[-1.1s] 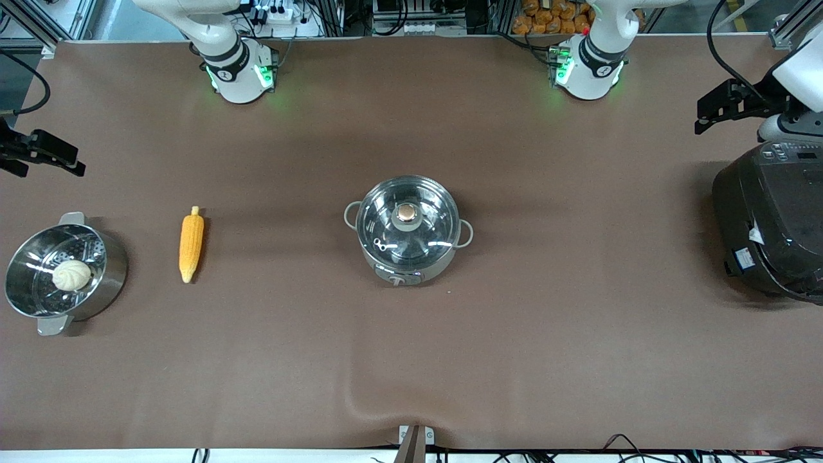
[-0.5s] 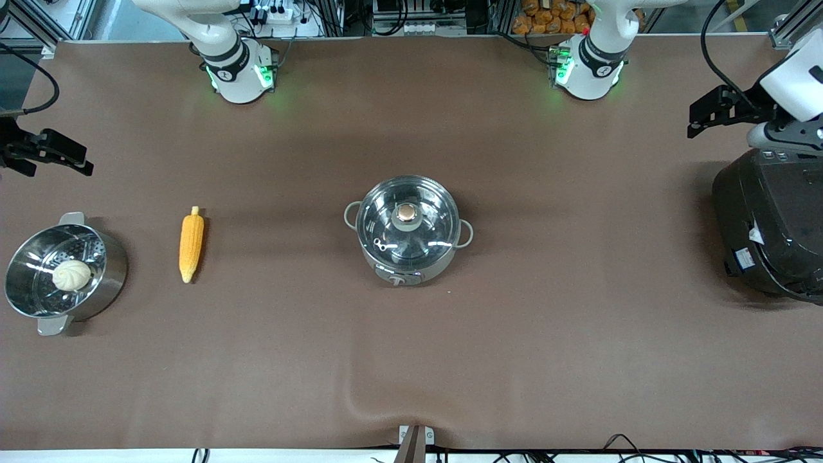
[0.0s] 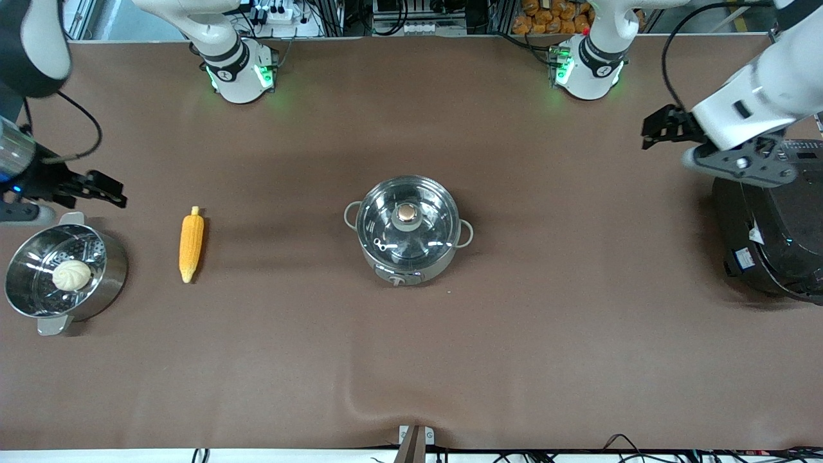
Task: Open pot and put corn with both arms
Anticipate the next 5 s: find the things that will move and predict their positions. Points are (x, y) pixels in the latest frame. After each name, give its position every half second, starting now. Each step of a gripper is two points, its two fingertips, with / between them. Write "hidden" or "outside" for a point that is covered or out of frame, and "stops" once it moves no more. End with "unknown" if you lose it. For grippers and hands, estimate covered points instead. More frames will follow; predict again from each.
yellow corn cob: (192, 244) (192, 244) (192, 244) (190, 244) (186, 244) (193, 242) (213, 243) (247, 241) (363, 216) (415, 221) (408, 228)
glass pot lid with knob: (408, 221) (408, 221) (408, 221) (408, 221) (408, 221) (424, 227) (482, 247) (536, 266) (565, 284) (565, 291) (563, 293)
robot's left gripper: (642, 147)/(694, 160) (573, 181)/(620, 192) (475, 201)/(518, 206) (398, 215)/(438, 216) (388, 213)/(426, 214) (395, 214)/(415, 213) (403, 210)/(424, 208) (549, 269)/(570, 258) (582, 294)/(600, 285) (561, 294)/(579, 286) (556, 299)/(589, 284)
robot's right gripper: (79, 205)/(125, 205) (133, 233)/(173, 232) (156, 240)/(192, 239) (169, 253)/(203, 251) (167, 249)/(191, 247) (181, 246)/(196, 244) (188, 255)/(203, 253) (239, 247)/(254, 246) (366, 208)/(381, 208) (407, 227)/(421, 227) (379, 226)/(416, 228)

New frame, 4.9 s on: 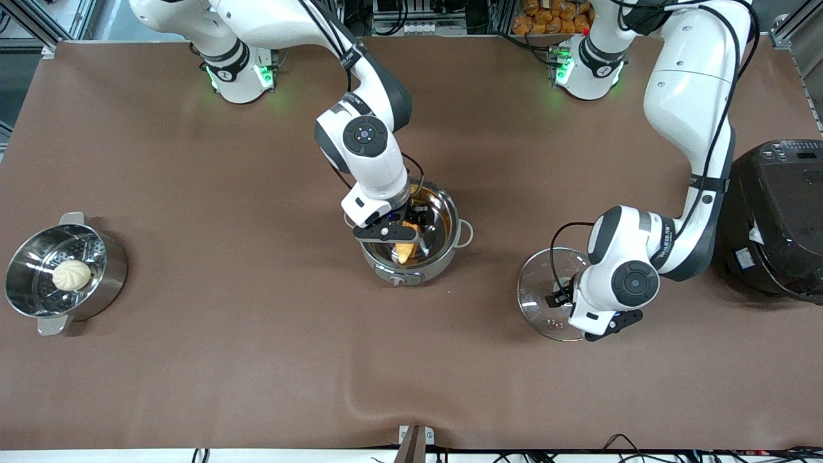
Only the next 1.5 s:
robot's left gripper: (555, 298)/(586, 283) (588, 285)/(629, 271) (627, 219)/(681, 212) (685, 183)/(742, 187)
robot's right gripper: (385, 227)/(420, 228) (285, 232)/(327, 238) (146, 235)/(192, 234) (59, 196)/(110, 194)

